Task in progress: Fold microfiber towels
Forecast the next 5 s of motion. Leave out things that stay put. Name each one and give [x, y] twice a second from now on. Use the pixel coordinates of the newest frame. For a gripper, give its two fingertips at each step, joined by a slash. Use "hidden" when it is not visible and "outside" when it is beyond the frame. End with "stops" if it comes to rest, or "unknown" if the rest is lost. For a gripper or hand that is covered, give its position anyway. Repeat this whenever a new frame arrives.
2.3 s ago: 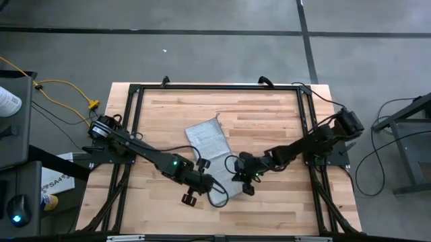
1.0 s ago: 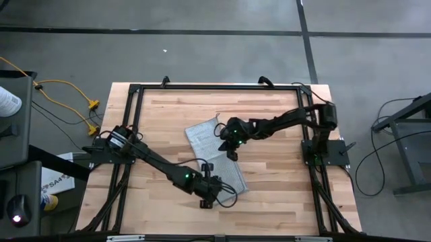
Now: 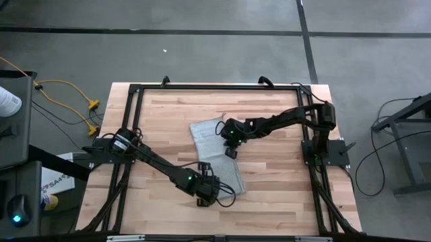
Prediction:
robot's left gripper: [208, 183]/[208, 183] [201, 178]/[201, 178] [206, 176]/[206, 176] [202, 166]/[202, 166] [197, 159]/[197, 159] [198, 153]/[197, 156] [199, 152]/[198, 158] [201, 150]/[199, 159] [202, 150]/[200, 158] stops
robot's right gripper: [228, 144]/[228, 144] [232, 146]/[232, 146] [229, 142]/[229, 142] [235, 144]/[235, 144] [235, 148]/[235, 148] [234, 155]/[234, 152] [230, 158]/[232, 152] stops

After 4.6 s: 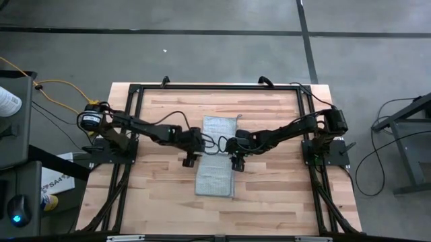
light blue microfiber towel: [218, 157] [218, 157] [218, 157] [218, 156] [218, 156] [219, 155] [218, 155] [218, 155] [219, 160] [220, 165] [222, 171]
robot's left gripper: [204, 147]/[202, 155] [204, 148]/[202, 156] [205, 149]/[203, 158] [205, 149]/[203, 158] [204, 149]/[203, 157] [204, 151]/[203, 154] [203, 151]/[203, 151] [203, 151]/[203, 151] [204, 163]/[204, 163] stops
robot's right gripper: [230, 158]/[232, 149] [230, 158]/[231, 149] [232, 158]/[232, 149] [232, 158]/[233, 150] [233, 156]/[233, 151] [233, 154]/[233, 153] [233, 153]/[233, 153] [235, 150]/[235, 150] [239, 160]/[239, 159] [238, 168]/[238, 168] [241, 168]/[241, 168]

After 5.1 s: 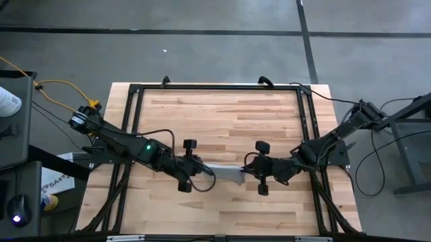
light blue microfiber towel: [222, 173] [222, 201] [221, 186] [221, 175] [221, 165] [224, 161] stops
robot's left gripper: [203, 167]/[203, 167] [199, 199]/[199, 199] [201, 174]/[201, 174] [203, 157]/[203, 157] [204, 147]/[204, 148] [204, 146]/[204, 149] [204, 145]/[204, 149] [205, 147]/[204, 151] [205, 144]/[204, 148] [207, 140]/[207, 144] [207, 145]/[207, 149]
robot's right gripper: [242, 170]/[242, 170] [246, 199]/[246, 199] [239, 172]/[239, 172] [236, 153]/[236, 153] [237, 145]/[237, 145] [238, 143]/[239, 142] [238, 144]/[238, 143] [237, 143]/[238, 141] [235, 141]/[239, 133] [236, 135]/[240, 128] [235, 134]/[238, 128]

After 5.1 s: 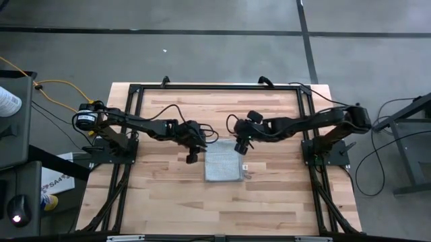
robot's left gripper: [207, 148]/[207, 151] [213, 152]/[212, 156] [212, 161]/[211, 165] [210, 162]/[209, 166] [208, 165]/[208, 169] [200, 179]/[197, 183] [184, 174]/[181, 178] [180, 171]/[176, 176] [180, 172]/[176, 176] [180, 172]/[176, 176] [176, 171]/[173, 175]
robot's right gripper: [235, 135]/[238, 128] [236, 142]/[238, 136] [237, 153]/[238, 146] [238, 159]/[239, 153] [238, 168]/[240, 163] [242, 176]/[240, 170] [270, 175]/[266, 167] [277, 175]/[272, 166] [275, 181]/[270, 173] [274, 185]/[269, 177] [276, 178]/[271, 169]

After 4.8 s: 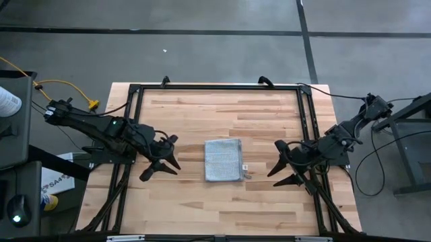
robot's left gripper: [180, 170]/[178, 174] [168, 167]/[164, 172] [161, 160]/[158, 164] [160, 160]/[157, 164] [160, 160]/[157, 164] [160, 160]/[157, 164] [160, 160]/[157, 164] [160, 160]/[157, 164] [159, 160]/[156, 164] [159, 162]/[156, 166] [155, 168]/[152, 172]
robot's right gripper: [274, 185]/[269, 176] [285, 168]/[280, 160] [296, 156]/[291, 149] [294, 158]/[289, 152] [306, 176]/[298, 170] [299, 175]/[292, 169] [290, 176]/[285, 170] [292, 183]/[286, 178] stops

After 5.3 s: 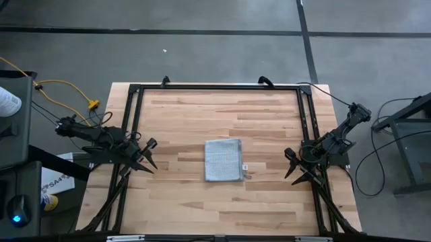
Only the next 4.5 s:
robot's left gripper: [157, 169]/[153, 173] [159, 170]/[155, 174] [161, 168]/[158, 172] [168, 157]/[166, 162] stops

